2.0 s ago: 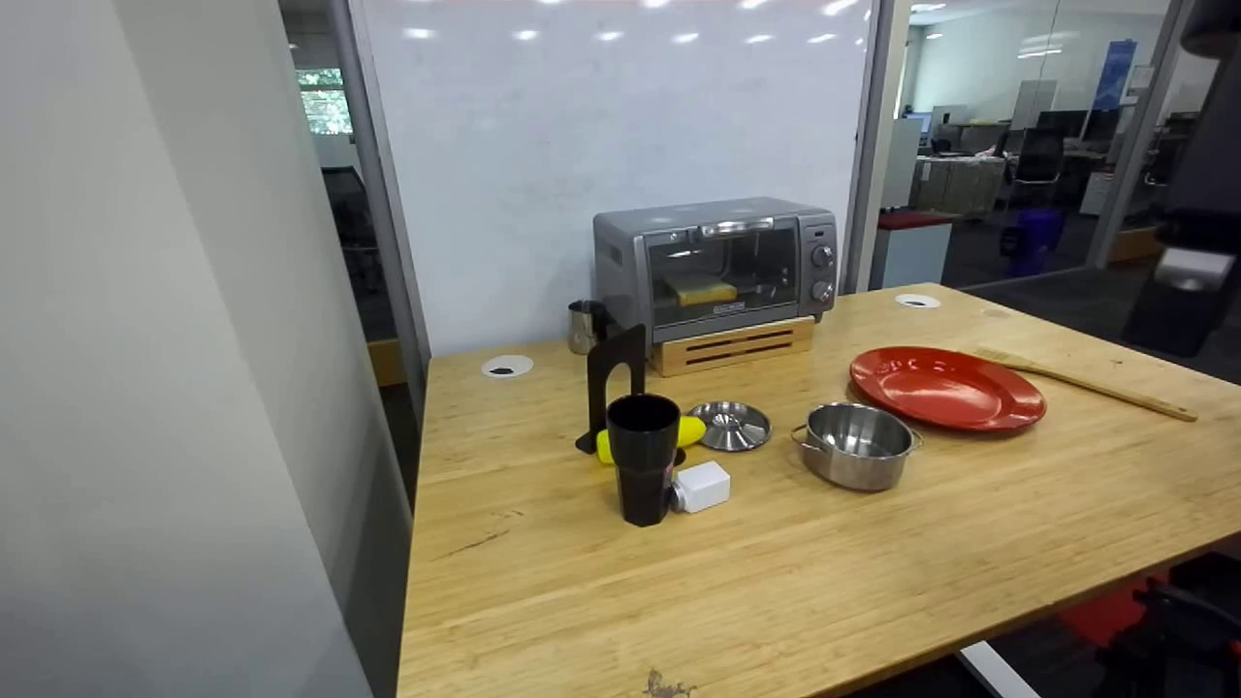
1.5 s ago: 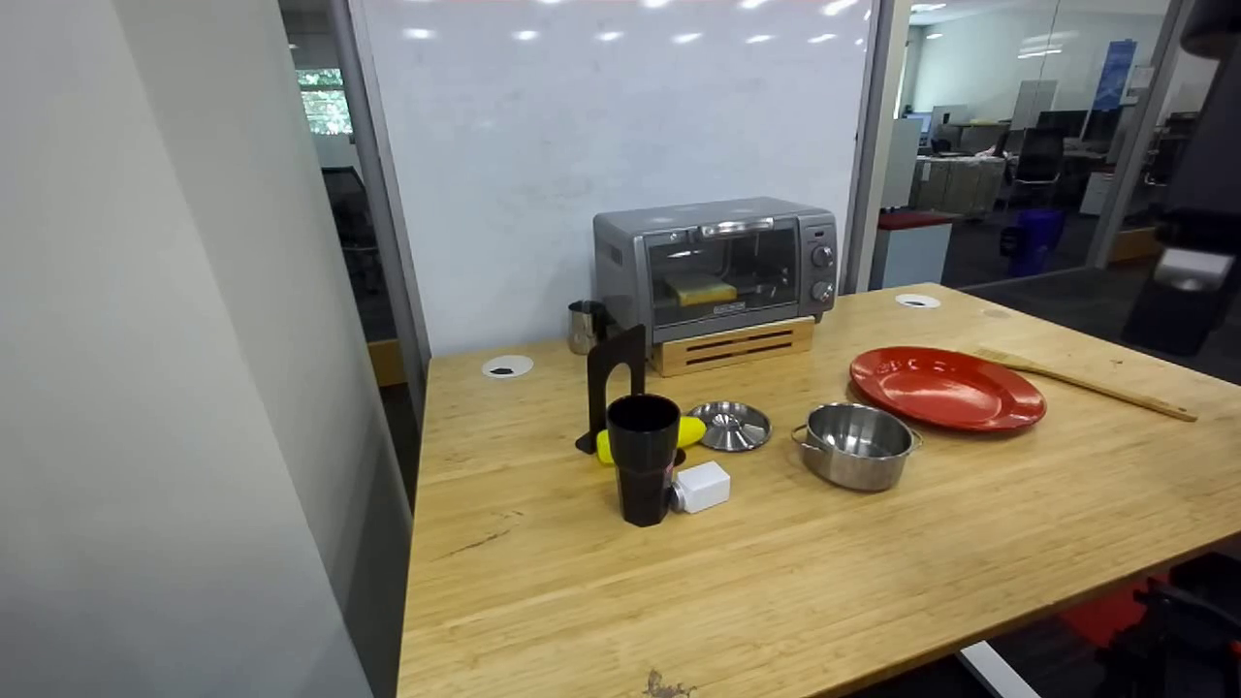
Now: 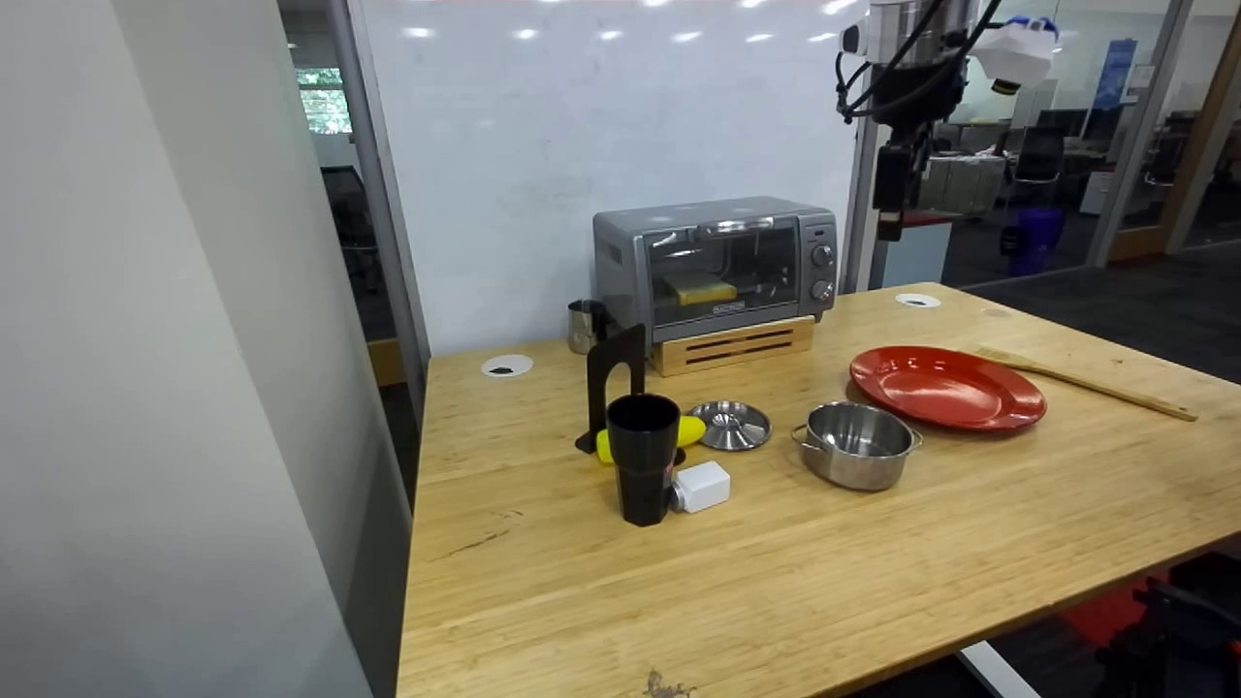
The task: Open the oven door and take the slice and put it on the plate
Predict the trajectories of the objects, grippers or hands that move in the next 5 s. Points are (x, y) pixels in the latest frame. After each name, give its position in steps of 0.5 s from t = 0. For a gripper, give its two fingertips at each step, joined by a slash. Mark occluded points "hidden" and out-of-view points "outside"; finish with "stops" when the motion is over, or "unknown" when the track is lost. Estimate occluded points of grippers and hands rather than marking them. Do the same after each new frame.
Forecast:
gripper: (904, 204)/(890, 237) (894, 192)/(881, 225) (835, 148)/(831, 184) (768, 164)/(773, 209) (747, 183)/(749, 228) (749, 191)/(752, 237) (750, 201)/(755, 247) (747, 209)/(750, 240) (744, 209)/(745, 215) (756, 204)/(756, 209) (752, 207)/(755, 232)

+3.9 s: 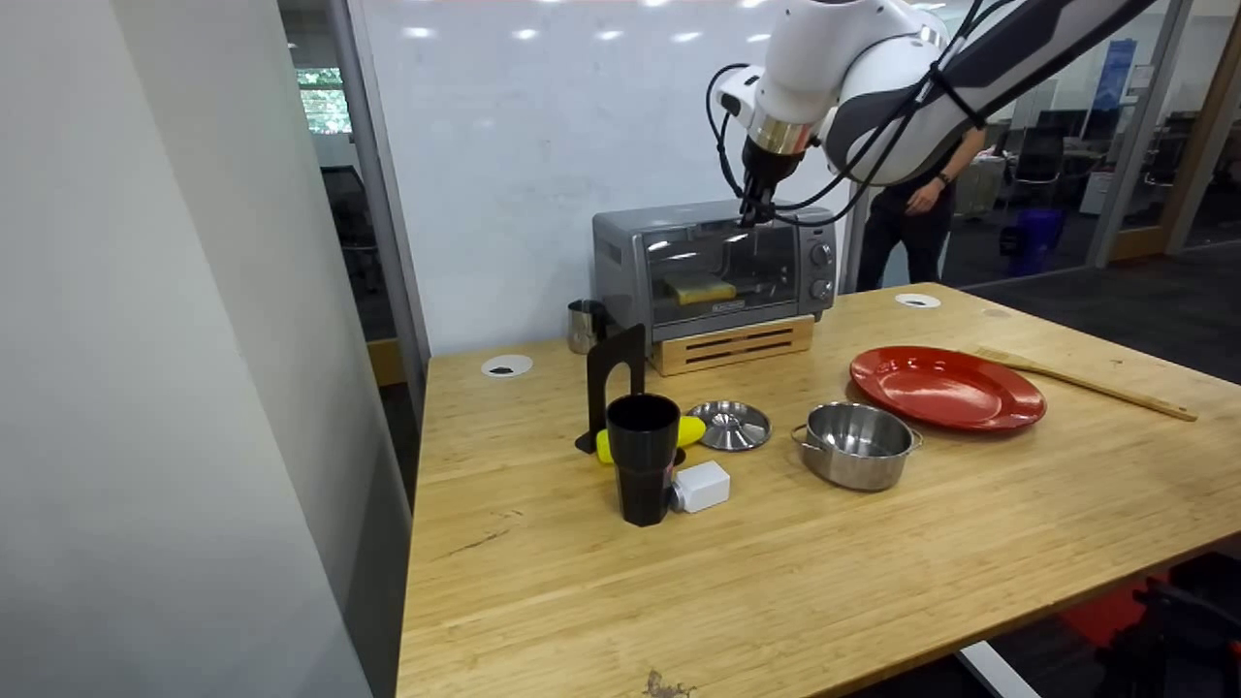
gripper: (744, 212)/(745, 225) (754, 200)/(754, 200) (752, 210)/(753, 231) (757, 190)/(767, 224) (757, 203)/(773, 231) (739, 209)/(756, 235) (726, 219)/(743, 244) (725, 231)/(734, 245) (725, 238)/(735, 254) (730, 247)/(741, 263) (747, 264)/(760, 283)

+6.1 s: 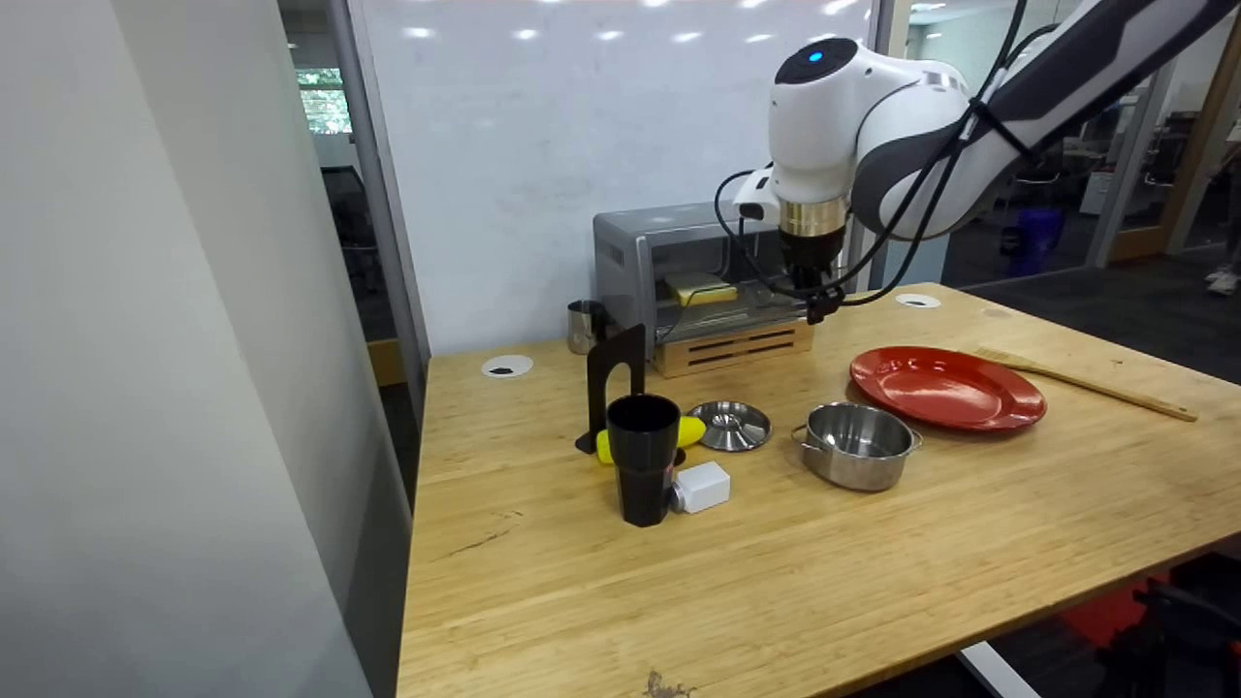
glass oven door: (752, 312) (754, 331) (757, 350) (758, 363) stops
gripper: (800, 300)/(813, 319) (808, 327)/(823, 347) (817, 356)/(834, 376) (807, 344)/(826, 371) (775, 241)/(790, 291) (775, 237)/(789, 288) (769, 255)/(786, 307) (762, 265)/(782, 319) (761, 266)/(774, 320) (753, 266)/(763, 319) (743, 274)/(750, 309)

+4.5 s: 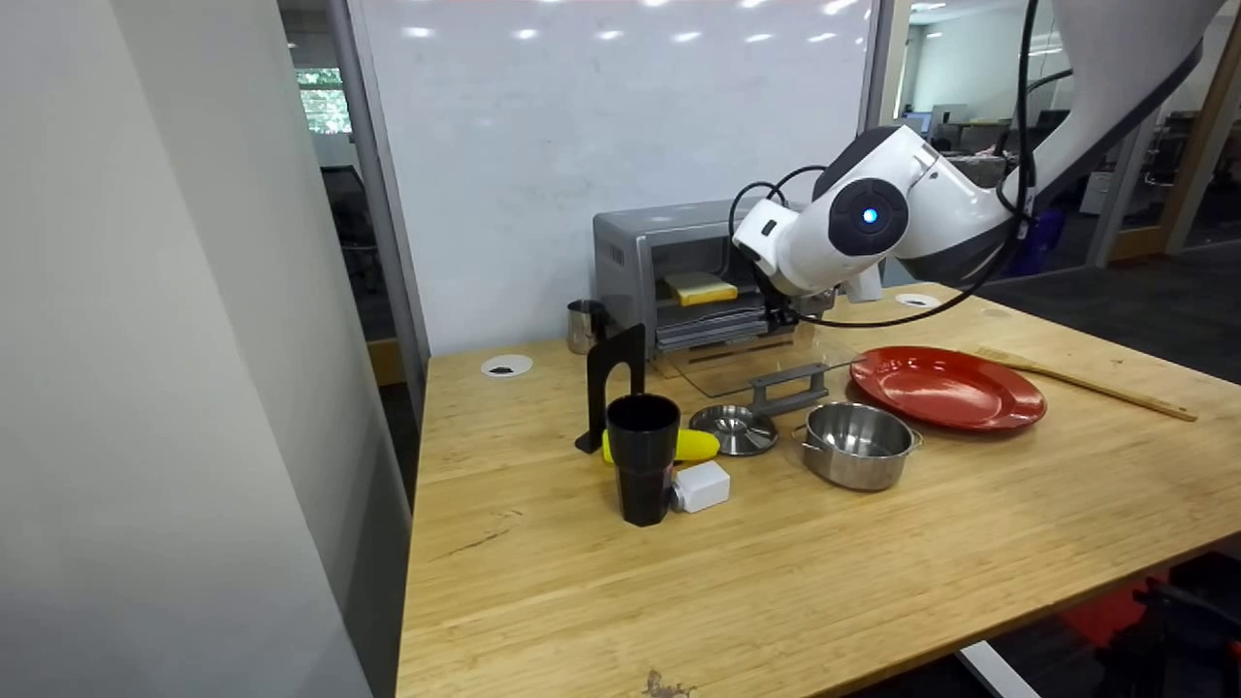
gripper: (754, 266)/(764, 319) (744, 274)/(751, 310) (739, 263)/(745, 298) (740, 264)/(746, 299) (735, 267)/(740, 298) (728, 267)/(733, 297) (725, 276)/(730, 304) stops

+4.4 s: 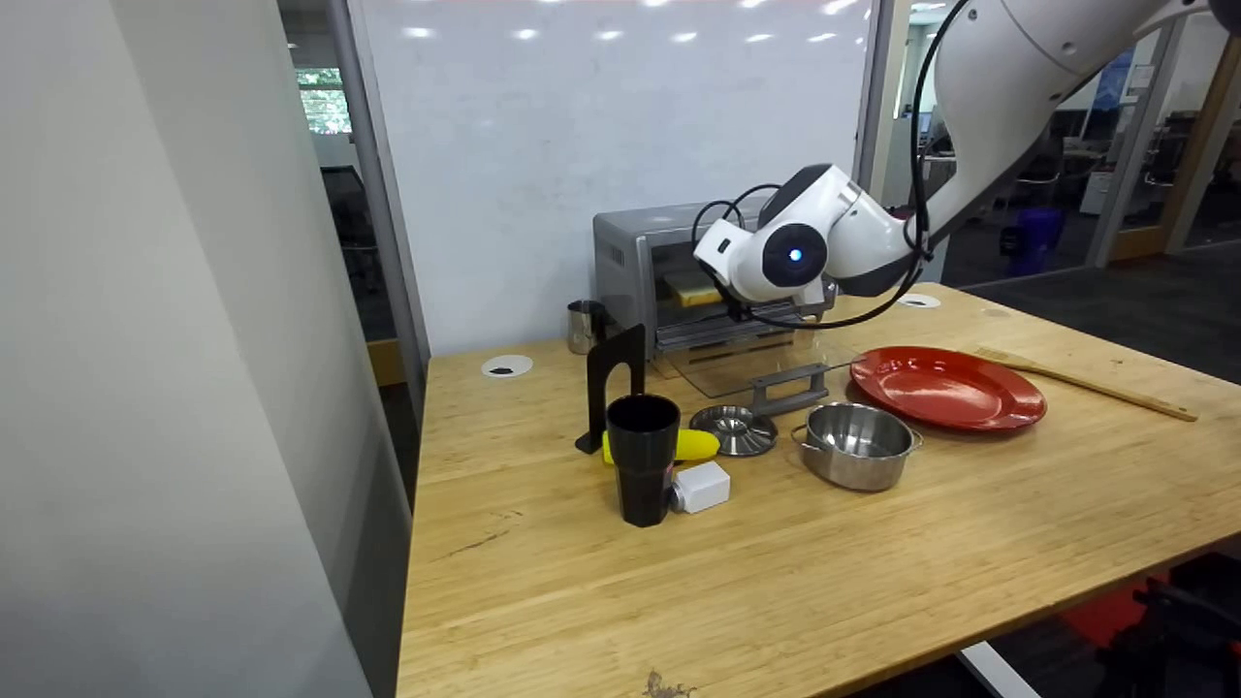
yellow bread slice: (700, 289) (700, 289) (700, 289) (700, 289) (700, 288) (700, 285) (699, 281) (696, 275) (694, 276) (703, 294) (732, 304)
gripper: (720, 273)/(725, 302) (718, 276)/(724, 305) (712, 276)/(719, 306) (715, 276)/(722, 305) (719, 273)/(727, 302) (720, 280)/(723, 292) (720, 282)/(721, 288) (714, 280)/(715, 285) (714, 275)/(715, 281) (729, 299)/(729, 305) (757, 307)/(757, 313)

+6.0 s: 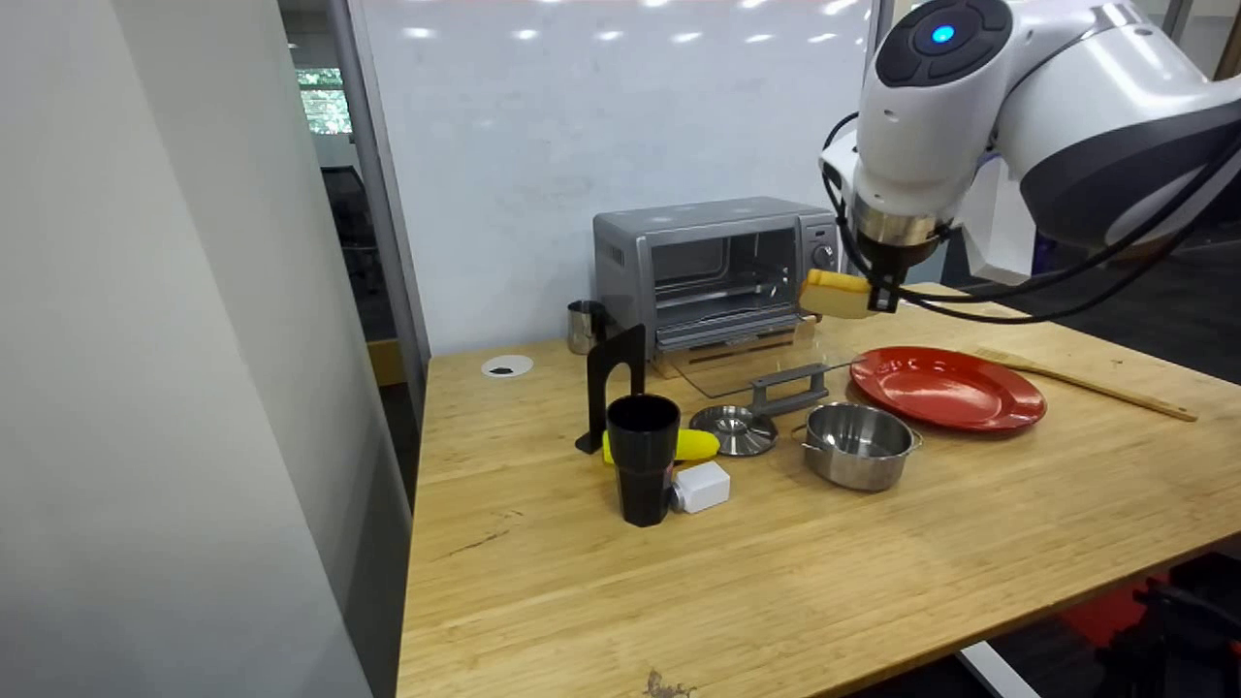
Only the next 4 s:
yellow bread slice: (845, 295) (915, 270) (932, 287) (937, 313) (925, 341) (930, 362) (935, 376) (929, 389) (929, 388)
gripper: (879, 290)/(878, 297) (962, 258)/(960, 265) (997, 275)/(995, 283) (984, 312)/(981, 318) (949, 340)/(947, 347) (954, 364)/(953, 370) (963, 368)/(959, 381) (951, 360)/(942, 404) (886, 349)/(883, 404)

